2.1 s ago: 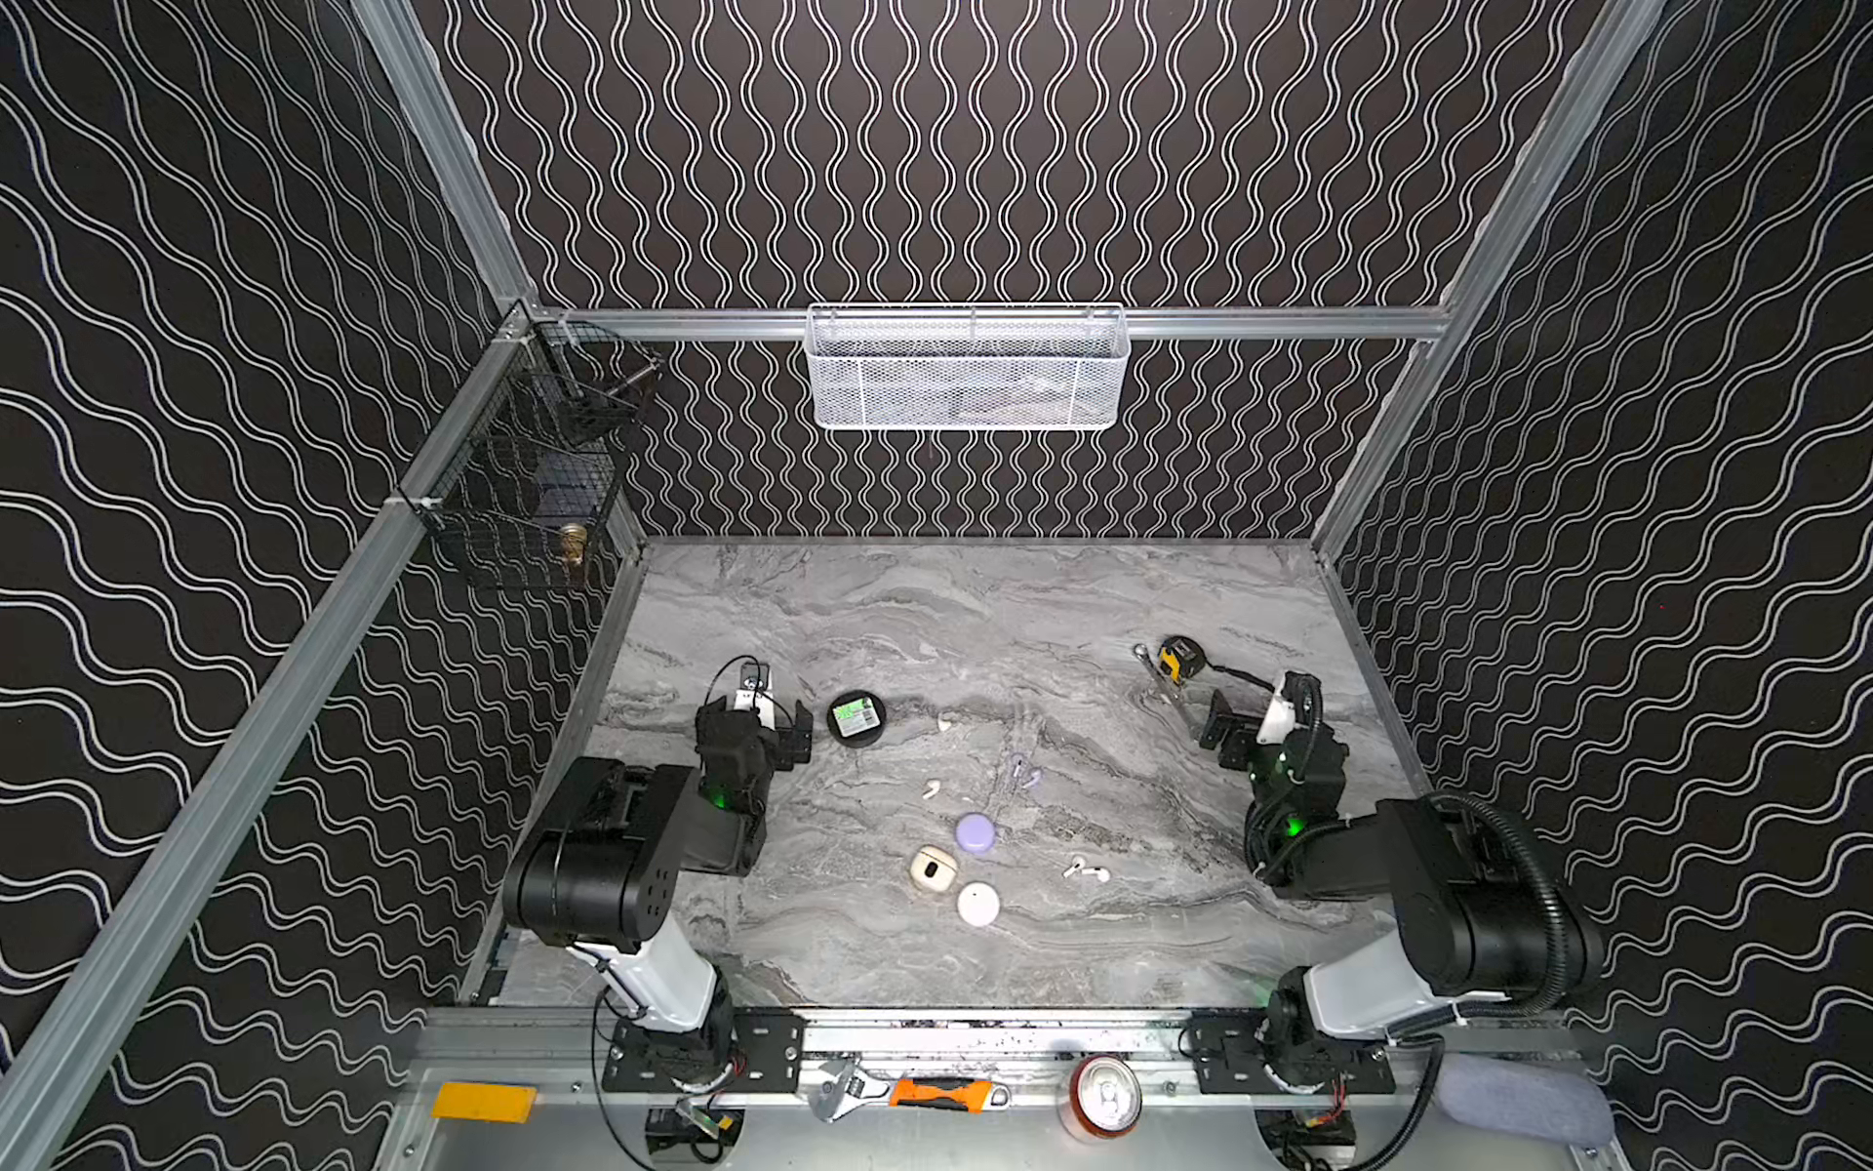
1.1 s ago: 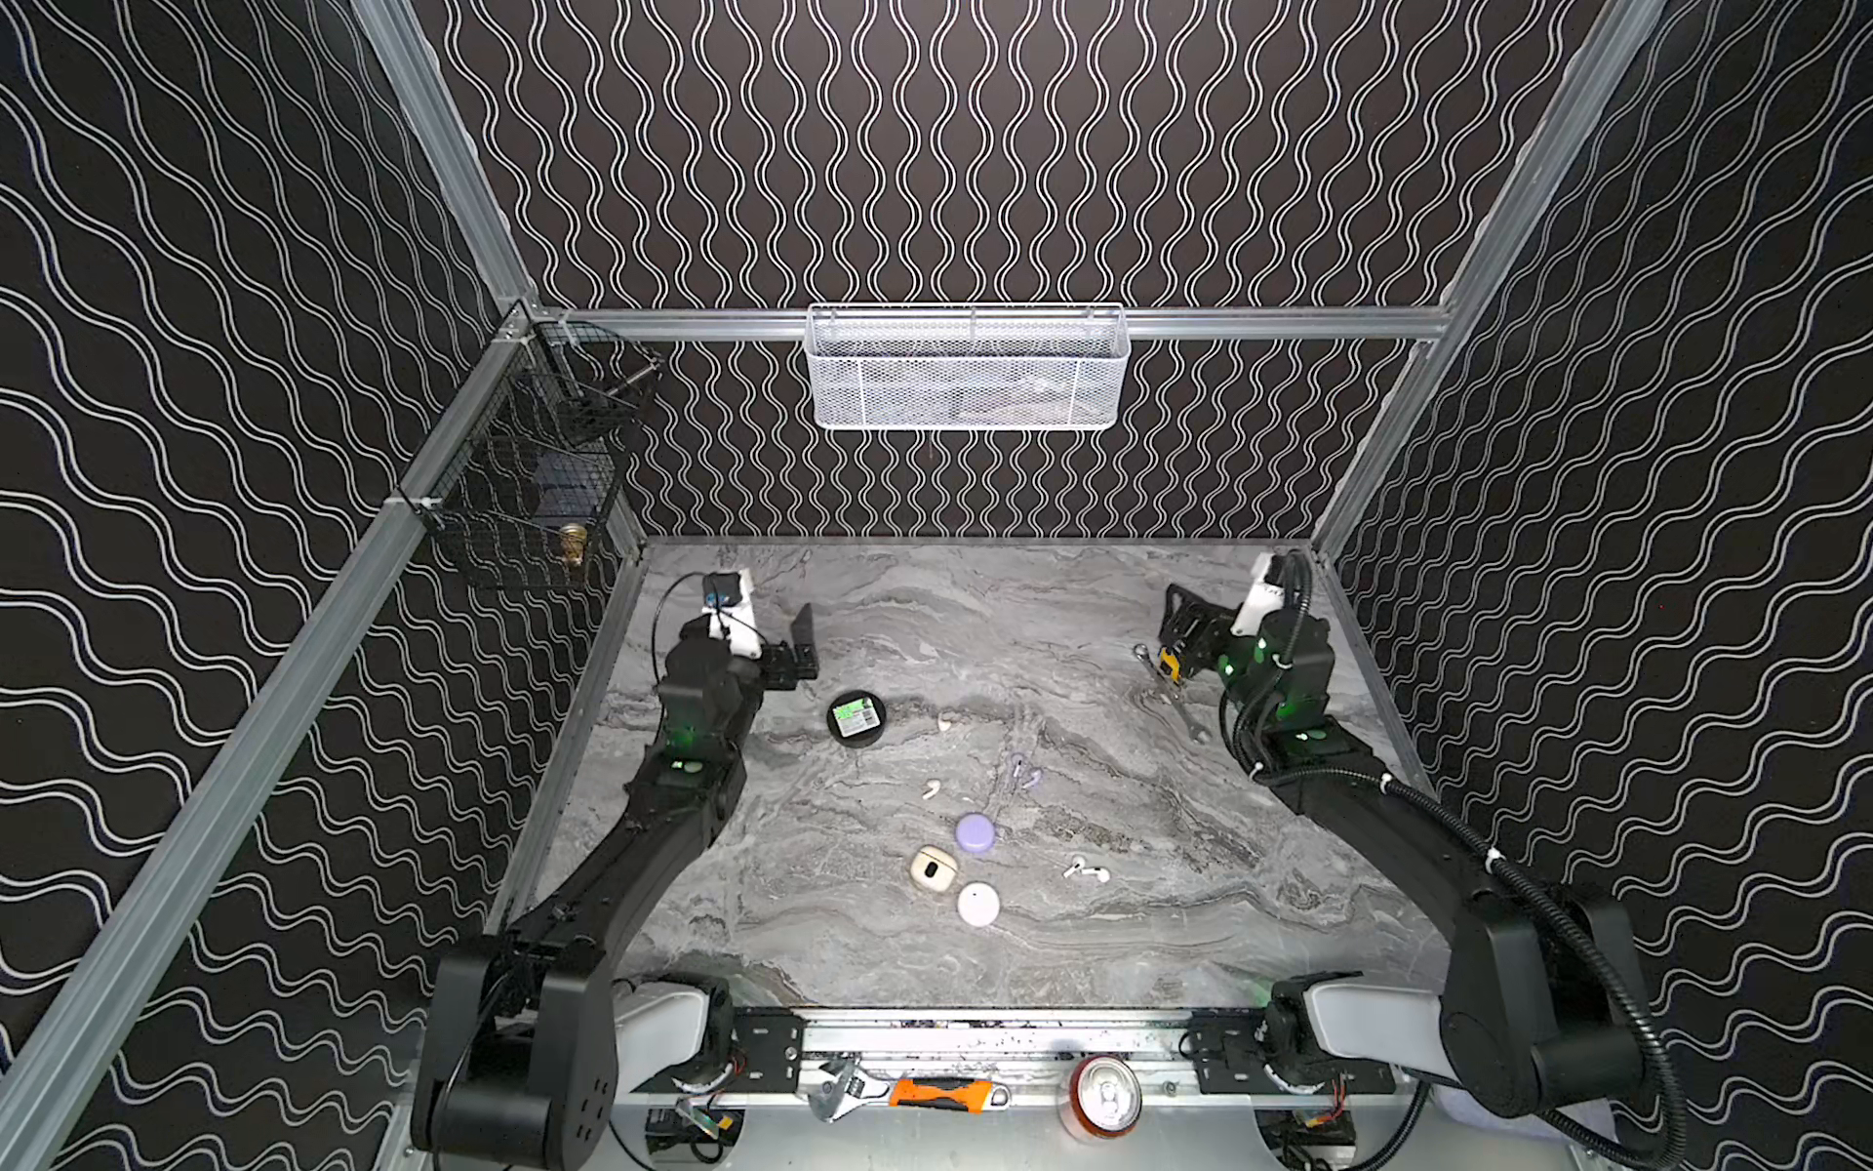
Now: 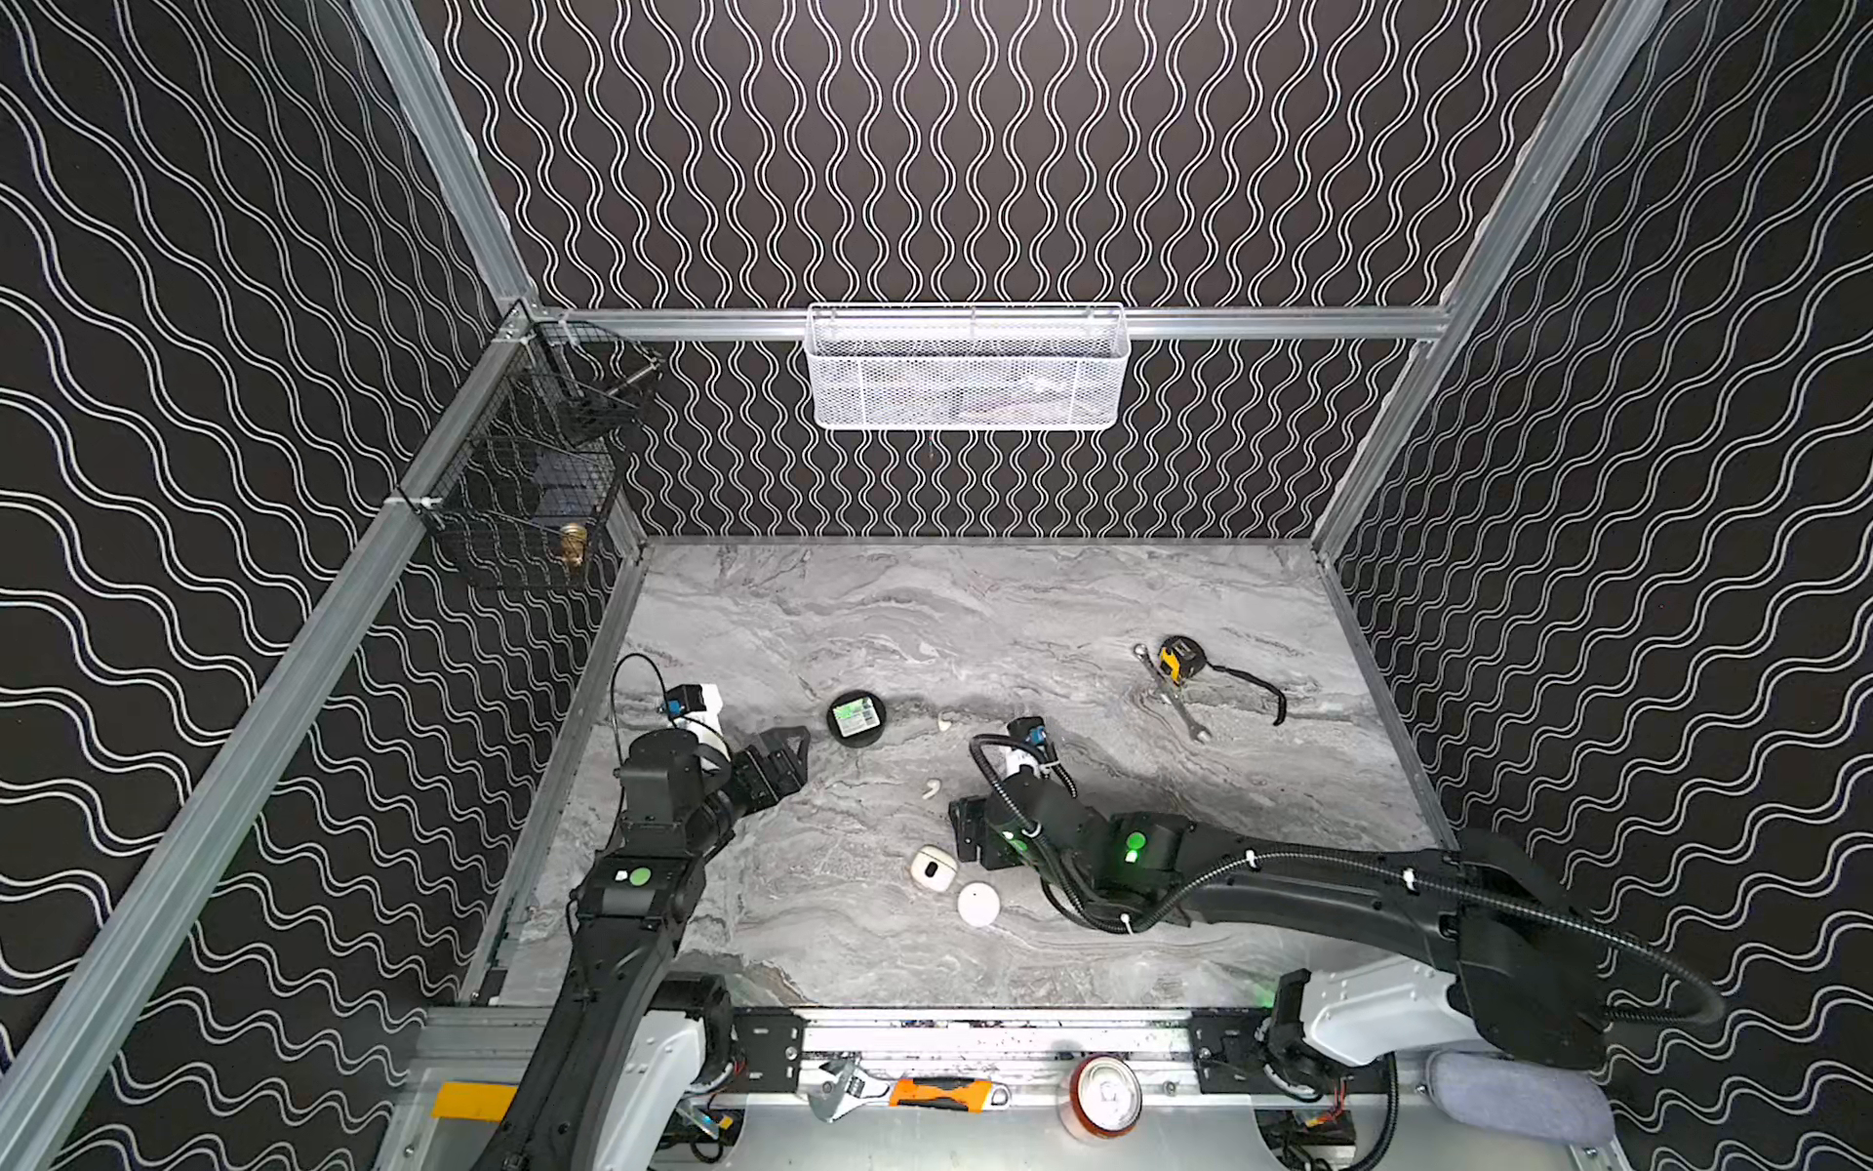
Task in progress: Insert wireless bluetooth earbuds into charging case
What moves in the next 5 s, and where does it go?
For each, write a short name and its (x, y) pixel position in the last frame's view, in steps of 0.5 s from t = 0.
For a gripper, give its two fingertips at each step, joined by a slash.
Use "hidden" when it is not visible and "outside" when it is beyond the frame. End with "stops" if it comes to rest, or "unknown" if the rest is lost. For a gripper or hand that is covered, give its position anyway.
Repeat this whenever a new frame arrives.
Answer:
left gripper: (805, 735)/(787, 744) (809, 770)/(789, 773) (813, 785)/(792, 785) stops

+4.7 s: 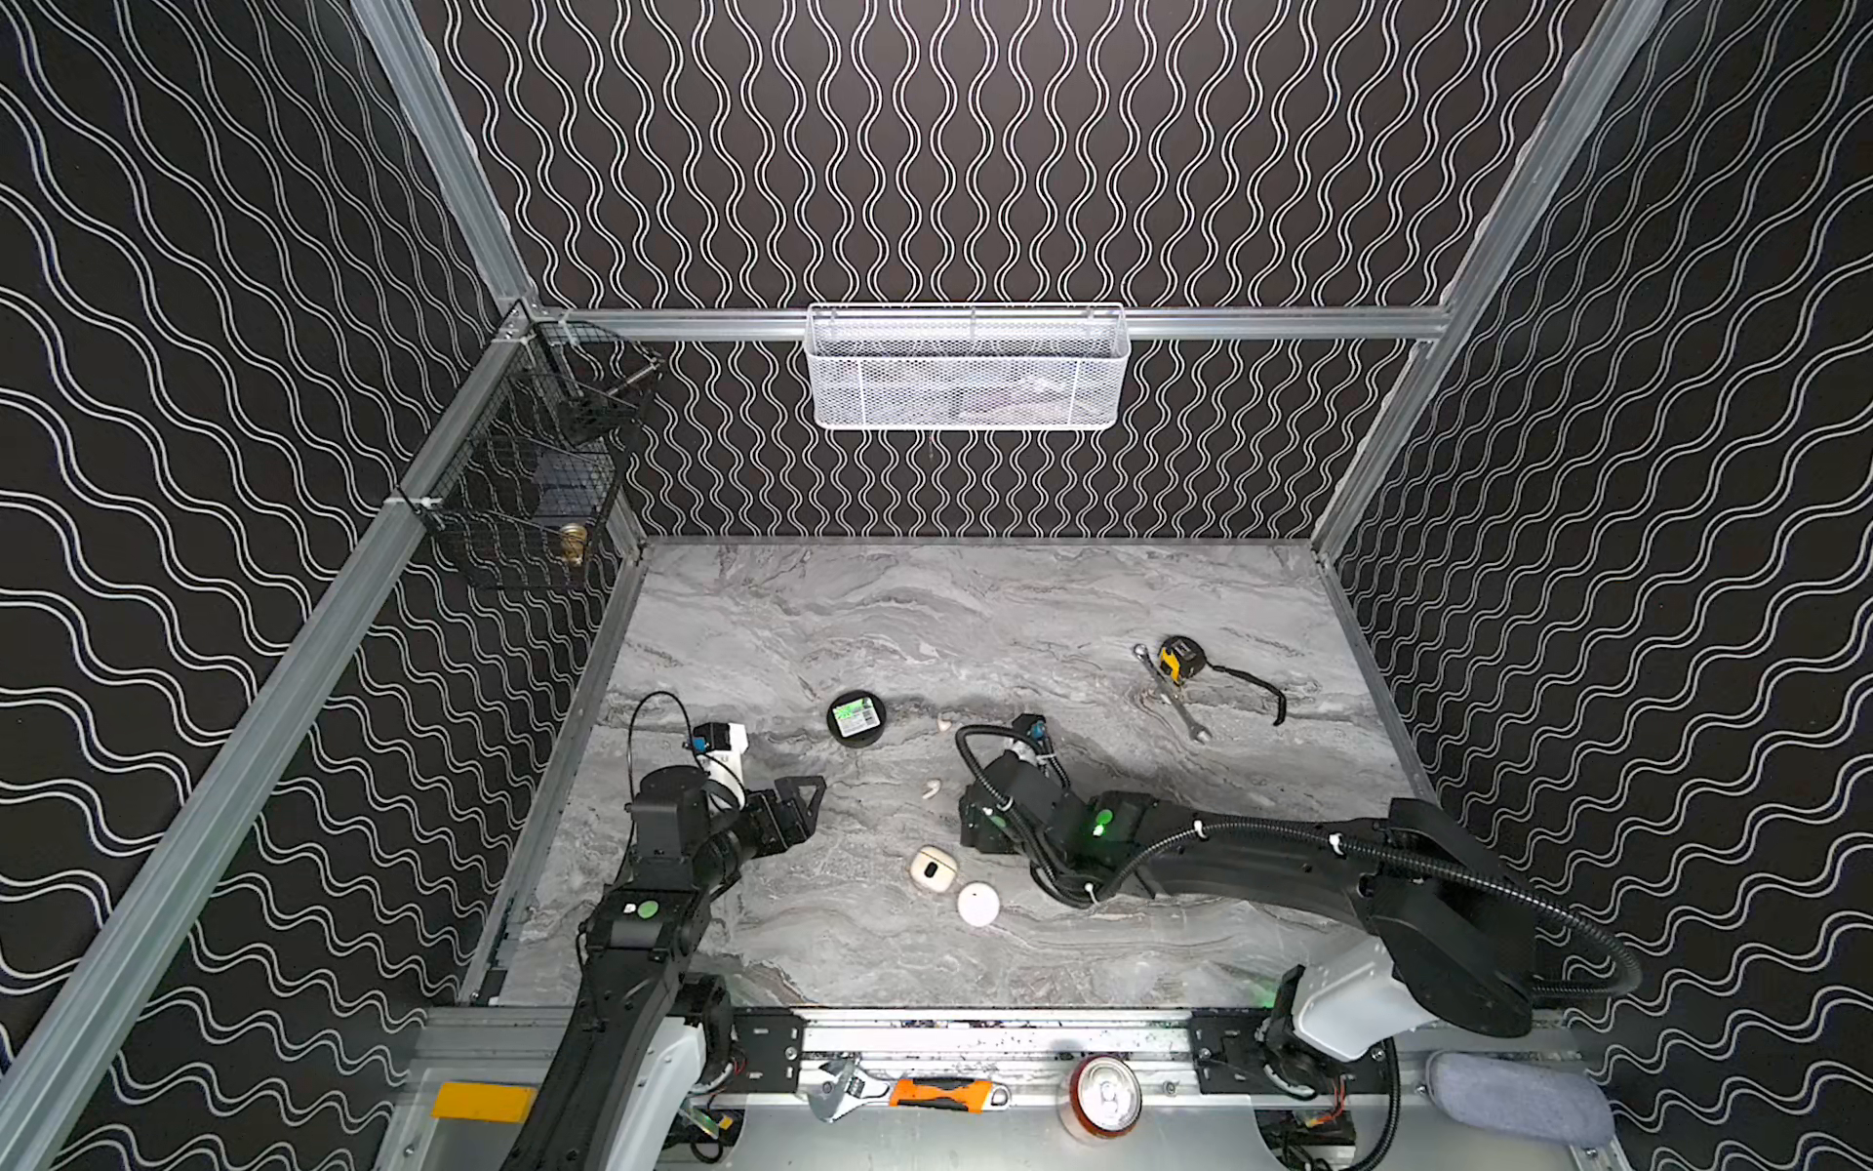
left gripper: (825, 779)/(805, 779) (825, 779)/(805, 779) (825, 779)/(805, 779) (828, 774)/(806, 774) (831, 768)/(808, 768) (831, 758)/(808, 761) (830, 758)/(807, 758) (828, 758)/(804, 756) (826, 755)/(802, 752) (832, 739)/(805, 734) (838, 724)/(808, 717)
right gripper: (963, 834)/(975, 802) (960, 827)/(970, 797) (953, 842)/(964, 810) (958, 840)/(964, 805) (965, 836)/(969, 800) (962, 841)/(981, 814) (958, 846)/(984, 817) (961, 846)/(985, 819) (959, 843)/(983, 815) (942, 826)/(969, 793) (924, 810)/(954, 770)

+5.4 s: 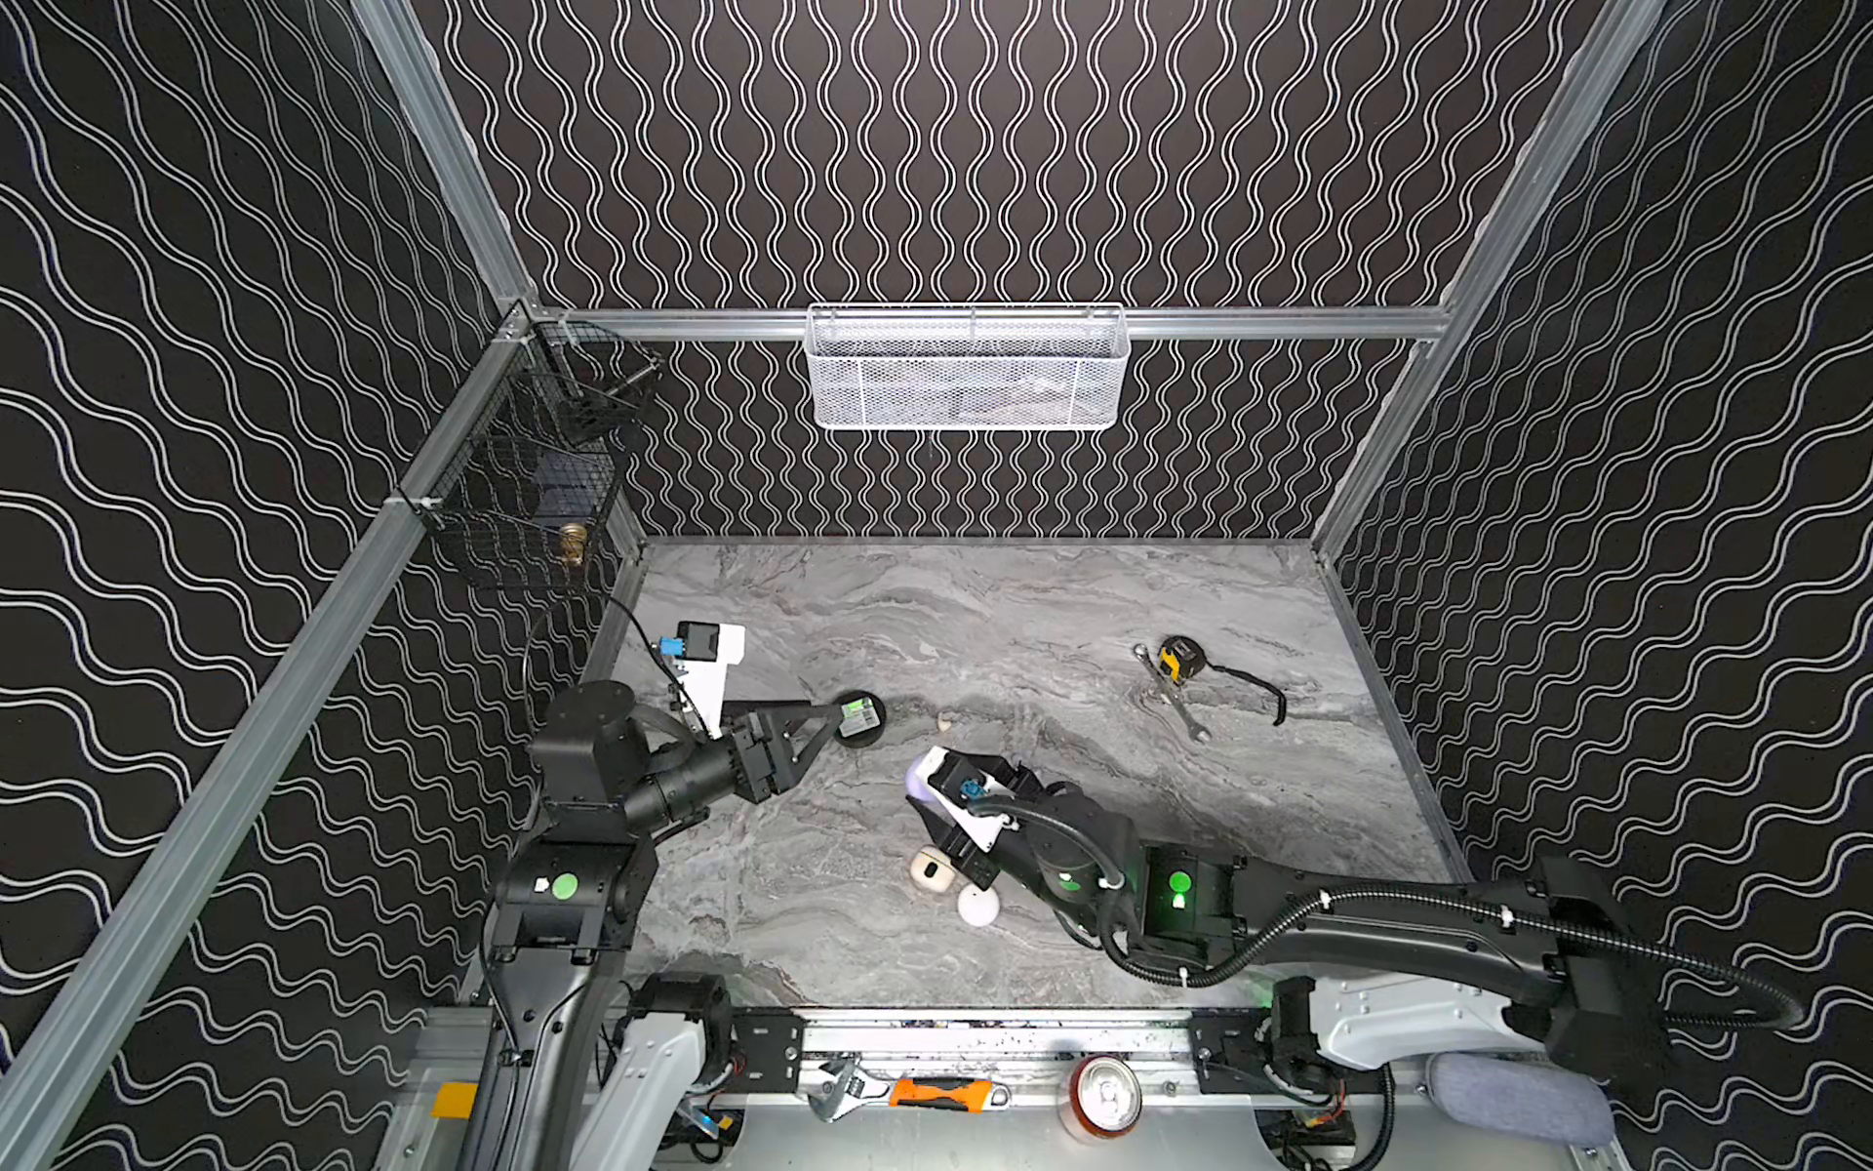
purple charging case: (928, 776) (911, 769) (901, 765) (891, 755) (887, 741) (901, 743) (916, 746) (923, 745) (923, 744) (927, 750) (936, 761)
left gripper: (843, 711)/(811, 703) (847, 755)/(819, 732) (850, 767)/(825, 742) (857, 770)/(837, 744) (872, 776)/(860, 744) (889, 776)/(875, 746) (907, 776)/(890, 749) (916, 764)/(899, 744) (919, 756)/(903, 741) (928, 763)/(911, 746) (942, 776)/(922, 755)
right gripper: (910, 796)/(942, 752) (894, 793)/(931, 742) (887, 790)/(922, 738) (876, 778)/(911, 731) (872, 761)/(904, 720) (887, 765)/(920, 723) (901, 769)/(936, 725) (908, 768)/(941, 724) (908, 767)/(942, 723) (928, 798)/(970, 740) (963, 849)/(1016, 767)

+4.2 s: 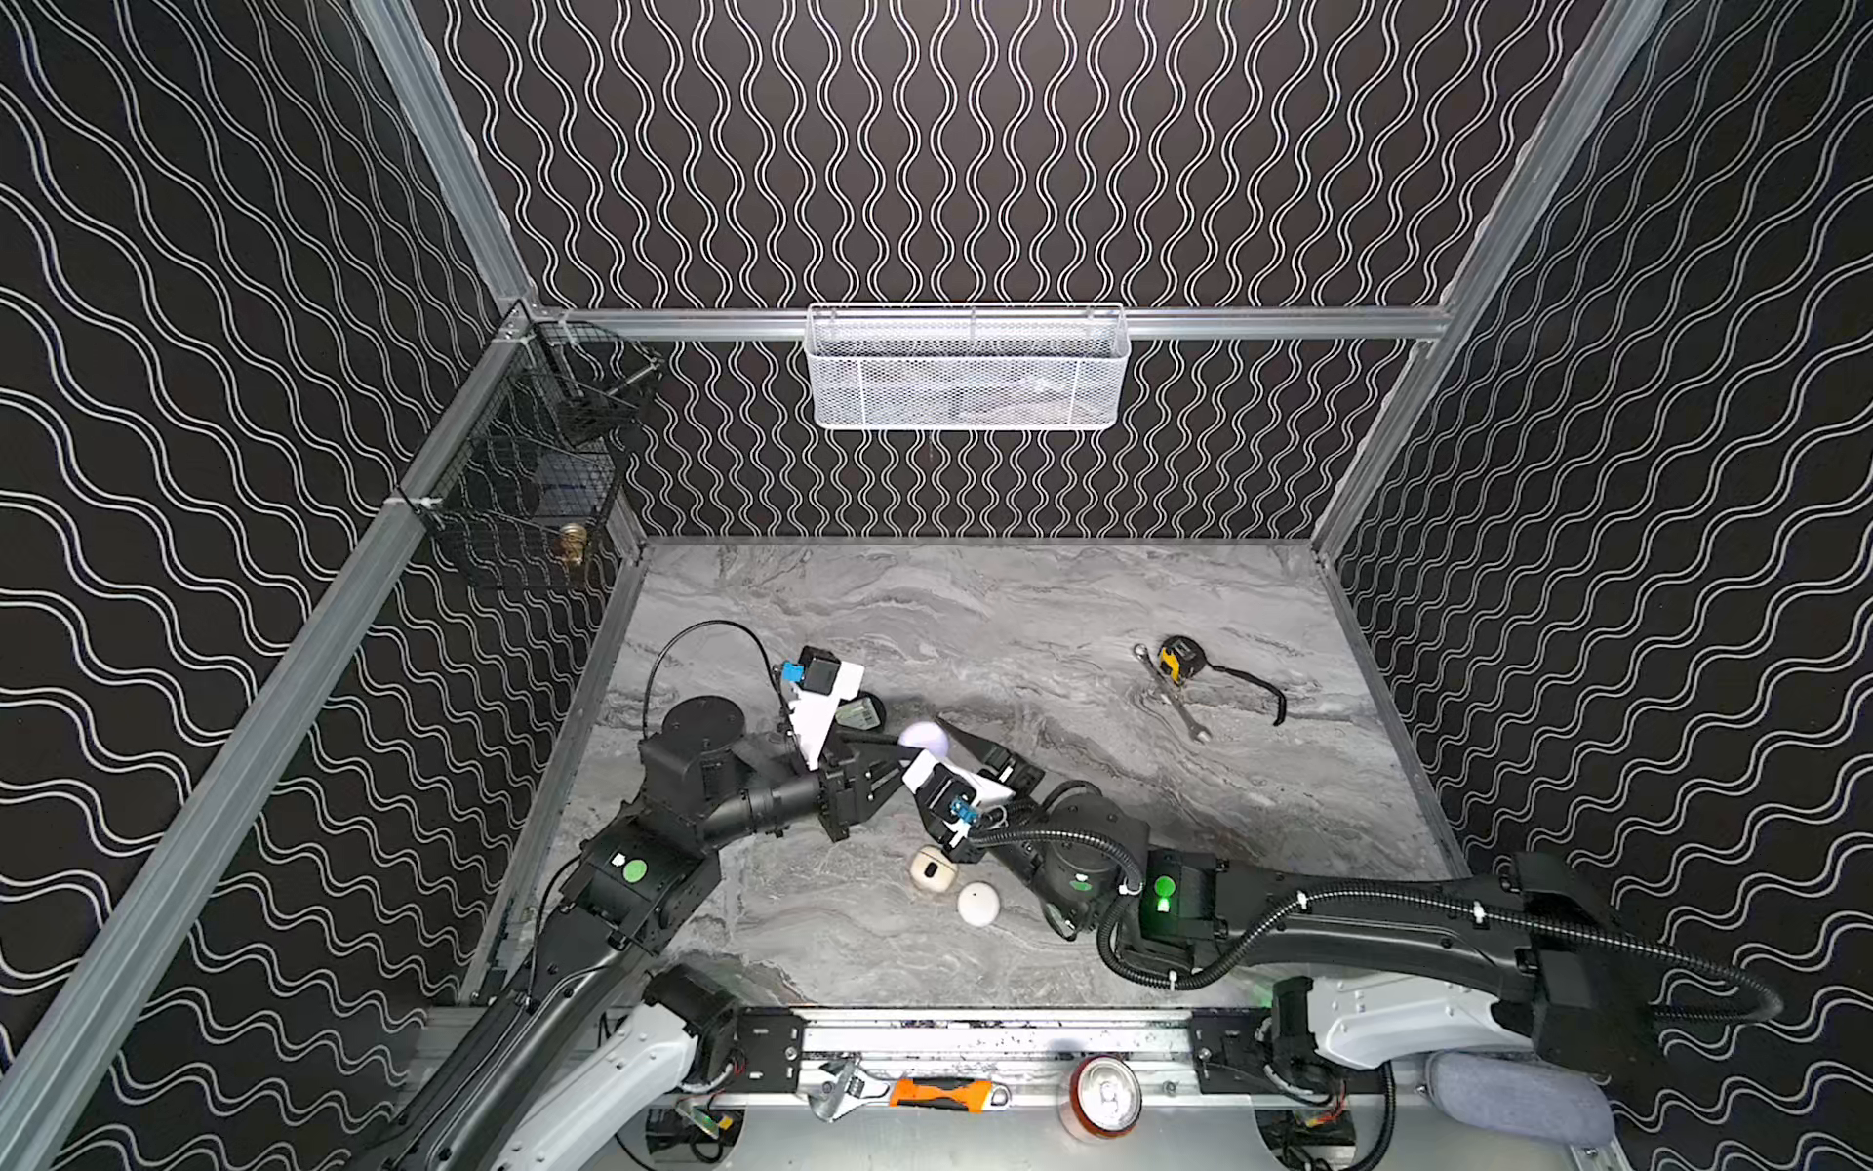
purple charging case: (922, 744) (931, 755) (942, 781) (955, 804) (966, 820) (972, 828) (972, 828) (974, 821) (973, 814) (942, 787) (886, 759)
left gripper: (919, 755)/(904, 741) (934, 768)/(915, 750) (946, 795)/(928, 773) (957, 820)/(941, 793) (968, 836)/(952, 808) (975, 843)/(957, 817) (975, 843)/(957, 817) (975, 838)/(959, 814) (973, 835)/(958, 810) (947, 809)/(929, 788) (898, 780)/(876, 764)
right gripper: (907, 767)/(942, 723) (942, 818)/(988, 751) (977, 849)/(1021, 771) (977, 841)/(1011, 776) (971, 826)/(1000, 773) (973, 821)/(1004, 765) (973, 843)/(1001, 779) (969, 826)/(995, 771) (984, 786)/(1019, 734) (1011, 739)/(1039, 713) (987, 744)/(1004, 733)

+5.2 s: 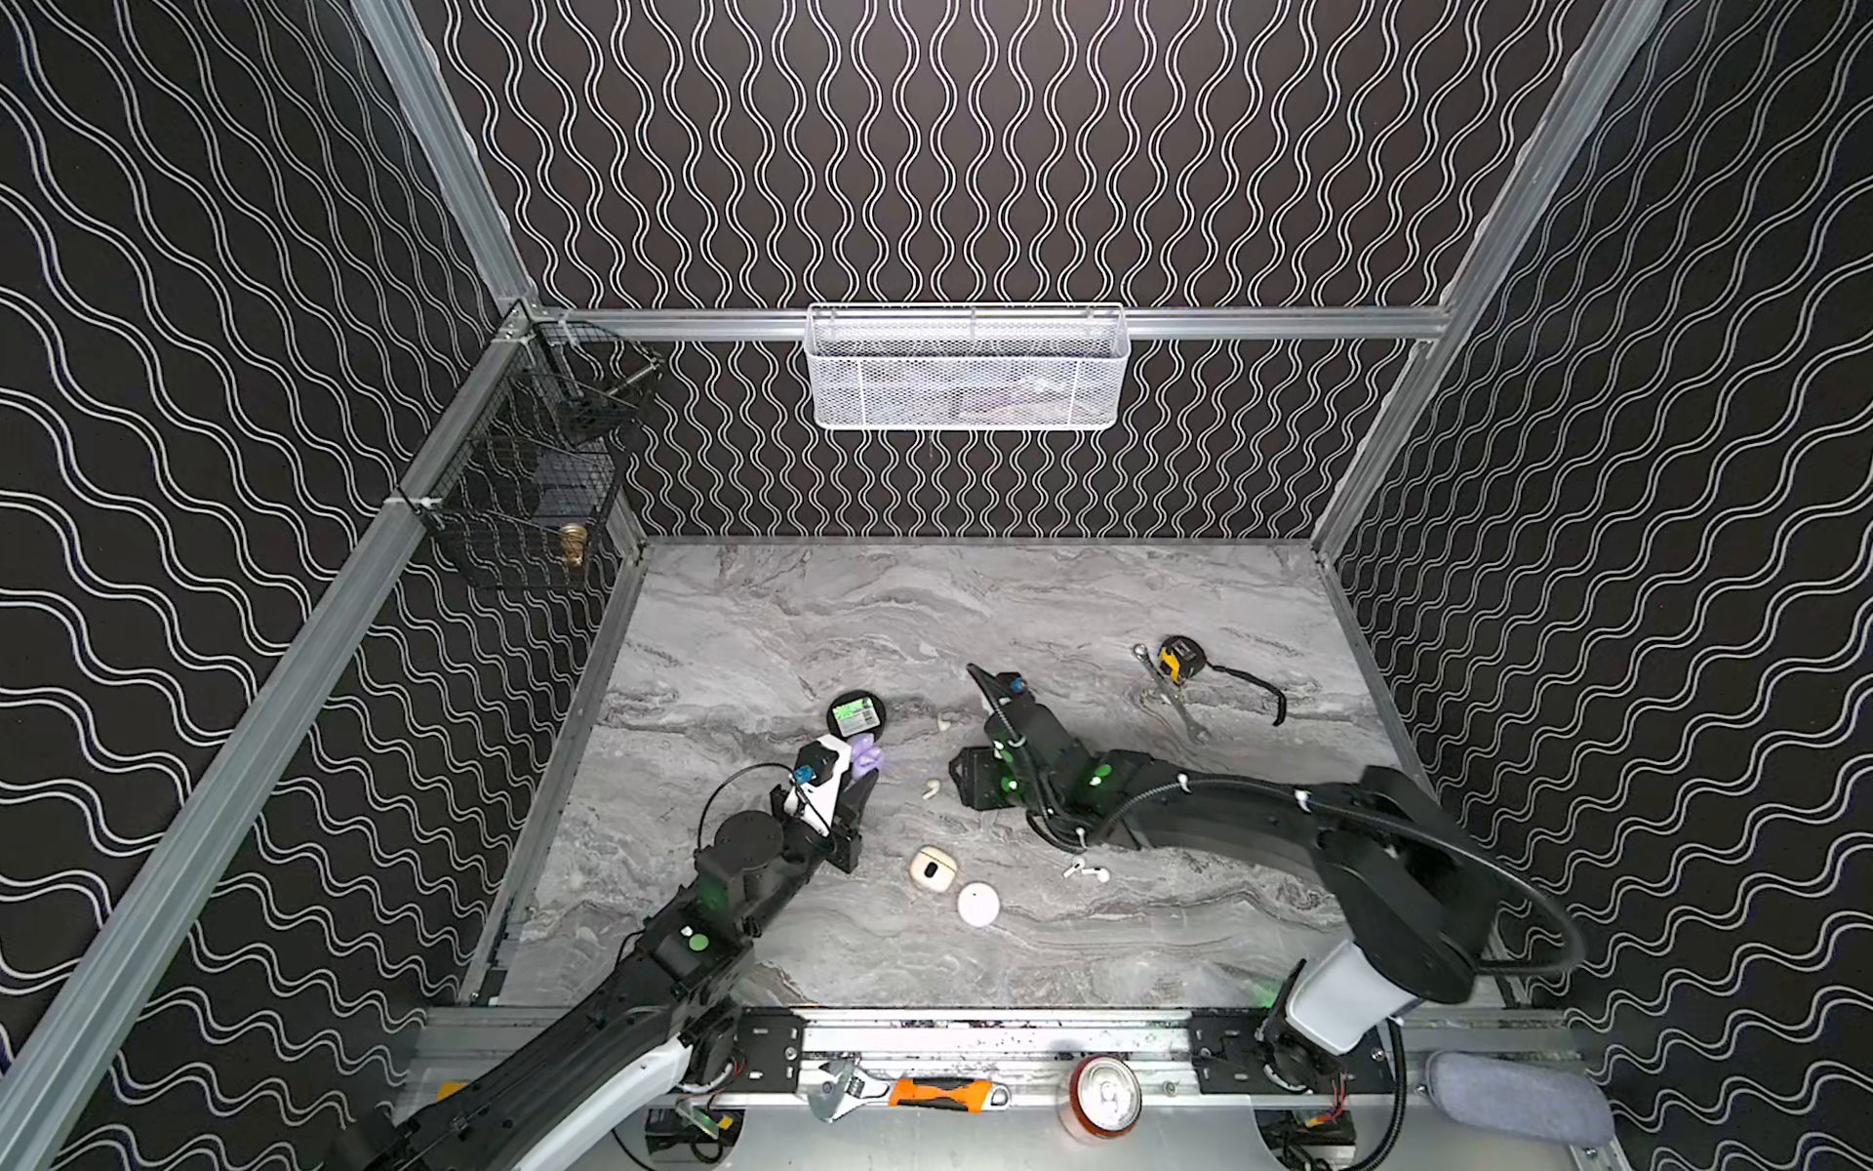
right gripper: (951, 770)/(969, 752) (929, 796)/(938, 768) (917, 808)/(925, 778) (938, 813)/(944, 781) (1005, 800)/(1008, 765) (1012, 799)/(1017, 766) stops

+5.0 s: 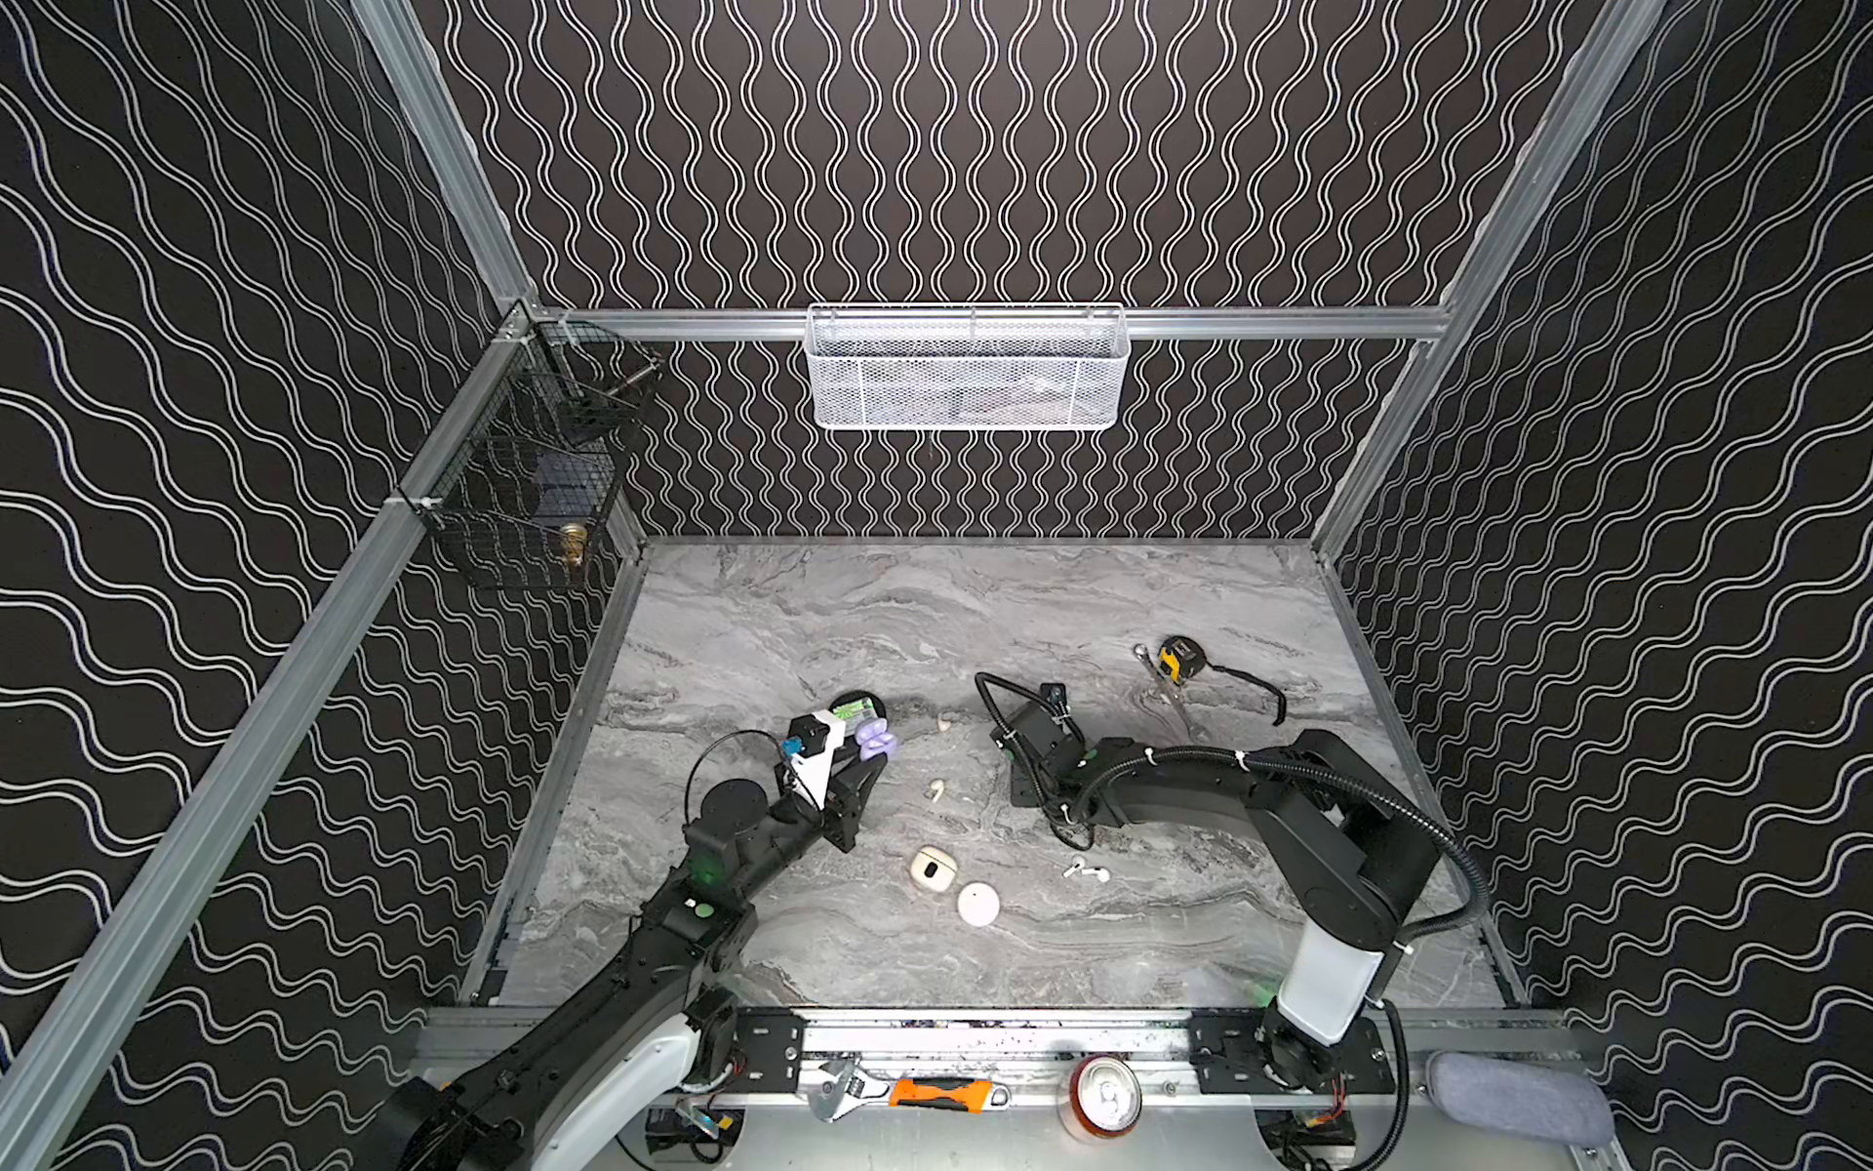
purple charging case: (872, 738) (872, 738) (872, 738) (872, 738) (874, 738) (875, 738) (880, 742) (888, 753) (897, 765) (906, 776) (910, 785)
left gripper: (887, 755)/(860, 744) (887, 755)/(860, 744) (887, 755)/(860, 744) (887, 755)/(860, 744) (889, 755)/(863, 744) (890, 755)/(863, 744) (892, 760)/(868, 748) (898, 773)/(875, 759) (905, 787)/(882, 771) (912, 802)/(888, 782) (916, 811)/(893, 790)
right gripper: (1018, 796)/(1027, 770) (1024, 796)/(1030, 773) (1021, 796)/(1030, 773) (1021, 796)/(1030, 773) (1024, 792)/(1033, 773) (1024, 788)/(1033, 773) (1013, 785)/(1021, 771) (988, 784)/(997, 770) (961, 783)/(971, 770) (933, 782)/(945, 770) (919, 785)/(931, 773)

